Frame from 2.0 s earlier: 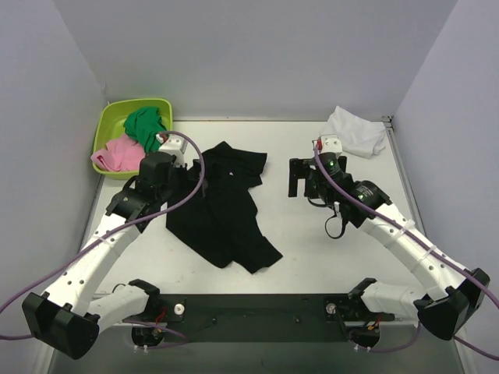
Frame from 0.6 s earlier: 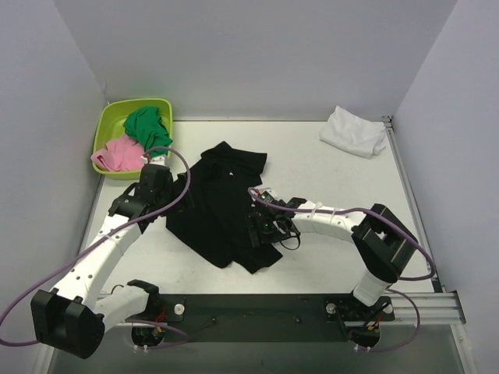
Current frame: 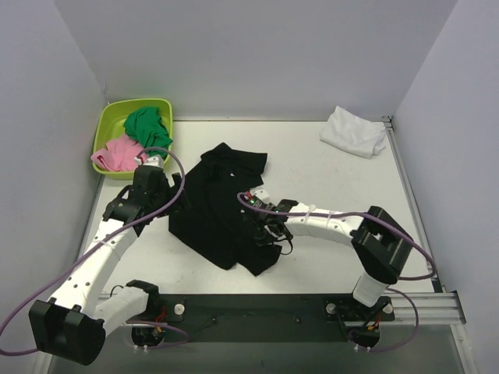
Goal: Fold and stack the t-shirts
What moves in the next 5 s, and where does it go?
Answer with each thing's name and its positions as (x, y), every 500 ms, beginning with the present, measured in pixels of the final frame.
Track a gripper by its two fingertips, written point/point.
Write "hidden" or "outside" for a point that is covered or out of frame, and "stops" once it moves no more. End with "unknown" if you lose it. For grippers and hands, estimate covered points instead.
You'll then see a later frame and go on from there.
black t-shirt: (223, 208) (241, 206) (249, 206) (249, 206) (249, 210) (247, 215) (246, 221) (244, 225) stops
robot's left gripper: (164, 208)/(188, 201) (168, 213)/(191, 207) (184, 232)/(203, 226) (187, 241)/(205, 234) (196, 234)/(208, 230) (204, 227)/(204, 227) (175, 202)/(183, 200) (171, 232)/(197, 226) (176, 252)/(200, 242) (163, 261)/(185, 246) (164, 270)/(180, 259)
robot's right gripper: (261, 241)/(263, 241) (299, 180)/(302, 180) (307, 184)/(310, 183) (307, 184)/(310, 184) (312, 190)/(315, 190) (319, 195)/(322, 194) (321, 194)/(324, 194) (321, 196)/(324, 196) (314, 198)/(316, 198) (315, 202)/(318, 202) (316, 207)/(319, 207)

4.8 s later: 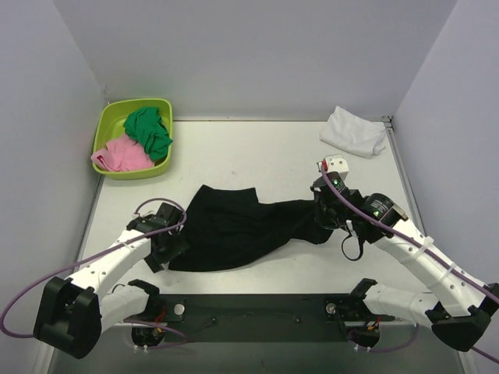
black t-shirt: (242, 228) (244, 228) (246, 228) (257, 200) (270, 166) (279, 135) (282, 162) (291, 216) (283, 250) (260, 236) (261, 230)
robot's left gripper: (163, 268)/(182, 254) (169, 268)/(178, 261) (176, 259)/(176, 259) (173, 195)/(173, 195) (169, 135)/(169, 135) (153, 75)/(153, 75) (157, 116)/(157, 116) (141, 108)/(141, 108) (154, 127)/(154, 127) (178, 164)/(178, 164) (187, 153)/(198, 138)
robot's right gripper: (317, 208)/(320, 207) (316, 208)/(319, 208) (319, 209)/(322, 209) (336, 178)/(339, 178) (358, 110)/(361, 111) (361, 76)/(364, 77) (345, 130)/(348, 130) (446, 173)/(449, 172) (392, 154)/(395, 153) (331, 154)/(333, 155) (300, 117)/(324, 127)

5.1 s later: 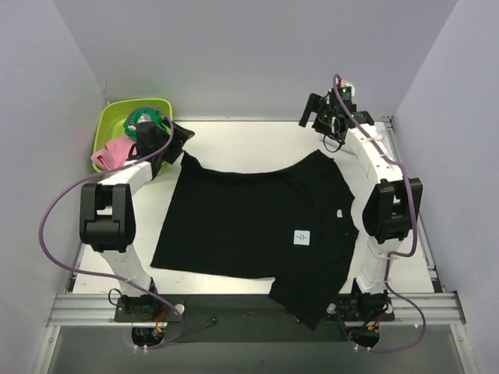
black t-shirt: (261, 228) (261, 228) (261, 228) (261, 225) (260, 221) (260, 208) (263, 190) (264, 184) stops
robot's left gripper: (183, 149)/(193, 133) (190, 162)/(206, 148) (182, 229)/(204, 217) (187, 240)/(211, 232) (188, 240)/(211, 232) (188, 235)/(211, 225) (199, 189)/(219, 179) (189, 185)/(210, 175) (154, 209)/(173, 194) (160, 213)/(177, 200) (162, 213)/(175, 204)
robot's right gripper: (300, 123)/(325, 132) (301, 149)/(330, 155) (290, 242)/(321, 239) (291, 249)/(320, 253) (283, 237)/(310, 243) (285, 217)/(312, 222) (289, 194)/(315, 197) (282, 182)/(311, 179) (285, 217)/(314, 212) (285, 224)/(315, 219) (287, 230)/(317, 226)

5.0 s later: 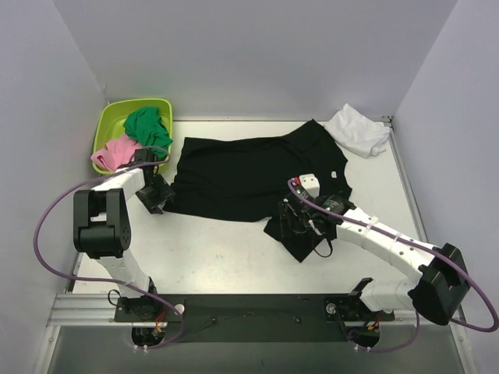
black t-shirt: (264, 183) (264, 183) (264, 183) (264, 183) (264, 183) (263, 184) (263, 184) (260, 183) (262, 193) (265, 214) (250, 154)
robot's left gripper: (163, 212)/(174, 203) (175, 202)/(176, 201) (178, 203)/(178, 203) (178, 206)/(178, 206) (176, 206)/(176, 206) (173, 207)/(173, 207) (171, 212)/(171, 212) (171, 182)/(171, 182) (150, 116)/(150, 116) (153, 93)/(153, 93) (170, 56)/(170, 56)
robot's right gripper: (288, 230)/(318, 226) (293, 235)/(324, 232) (296, 254)/(325, 254) (289, 261)/(312, 261) (293, 252)/(311, 256) (293, 248)/(298, 250) (293, 249)/(295, 250) (312, 212)/(315, 212) (367, 155)/(370, 155) (363, 105)/(365, 104) (340, 54)/(343, 54)

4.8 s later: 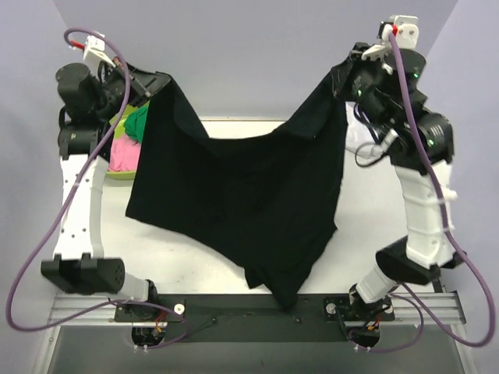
black t-shirt: (243, 187) (263, 88) (269, 141) (259, 175) (252, 198) (251, 205) (249, 209) (249, 209) (249, 208) (258, 196) (259, 192)
robot's left gripper: (167, 77)/(167, 77) (164, 17)/(164, 17) (186, 148)/(186, 148) (170, 180)/(170, 180) (166, 199)/(166, 199) (161, 220)/(176, 204) (184, 194)/(200, 179) (208, 191)/(225, 178) (205, 191)/(223, 179) (216, 174)/(232, 162) (219, 168)/(234, 154)
robot's right gripper: (335, 68)/(337, 68) (357, 11)/(360, 11) (319, 172)/(321, 172) (308, 229)/(310, 229) (311, 246)/(313, 246) (284, 274)/(312, 263) (305, 216)/(337, 221) (290, 207)/(318, 212) (285, 204)/(310, 211) (291, 183)/(315, 190) (284, 164)/(308, 168)

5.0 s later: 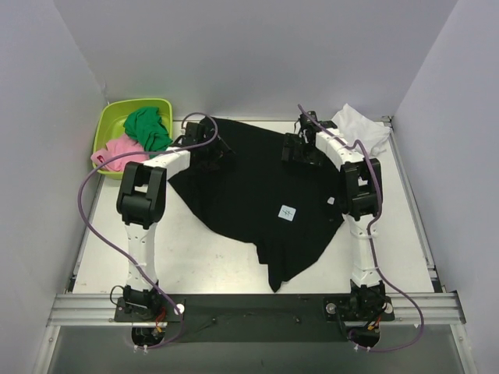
black t-shirt: (259, 192) (257, 194) (256, 195) (255, 193) (256, 186) (257, 180) stops
robot's left gripper: (219, 168)/(233, 154) (209, 162)/(223, 147) (203, 153)/(218, 139) (191, 159)/(206, 146) (184, 166)/(199, 153) (186, 189)/(204, 177) (182, 191)/(201, 182) (185, 182)/(205, 176) (188, 188)/(203, 185) (195, 181)/(199, 180) (196, 182)/(196, 182)
robot's right gripper: (284, 166)/(308, 170) (288, 169)/(316, 171) (289, 203)/(314, 212) (285, 192)/(307, 203) (284, 174)/(305, 185) (294, 164)/(317, 173) (285, 161)/(312, 165) (288, 189)/(316, 191) (291, 194)/(319, 196) (290, 197)/(318, 199) (289, 198)/(317, 200)

